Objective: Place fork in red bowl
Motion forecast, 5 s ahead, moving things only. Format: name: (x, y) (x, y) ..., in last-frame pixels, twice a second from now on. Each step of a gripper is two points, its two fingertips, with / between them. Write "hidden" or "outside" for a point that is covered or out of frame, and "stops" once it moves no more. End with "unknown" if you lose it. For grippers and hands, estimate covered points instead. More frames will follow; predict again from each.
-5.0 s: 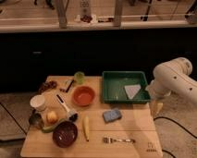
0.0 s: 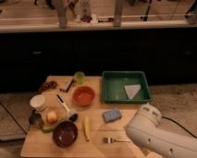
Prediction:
robot's right gripper: (146, 153)/(127, 129) (143, 153)/(123, 130) (140, 152)/(120, 131) (137, 151)/(116, 132) (134, 152)/(113, 133) (131, 152)/(110, 134) (129, 152)/(108, 135) (128, 152)/(107, 135) (128, 151)/(108, 134) stops

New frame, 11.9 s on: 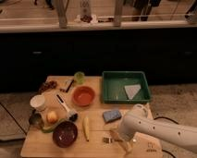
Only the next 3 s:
robot's right gripper: (128, 150)/(112, 131) (128, 150)/(112, 131) (127, 151)/(112, 131) (123, 149)/(112, 133) (119, 143)/(116, 138) (119, 142)/(118, 140) (119, 142)/(118, 141)

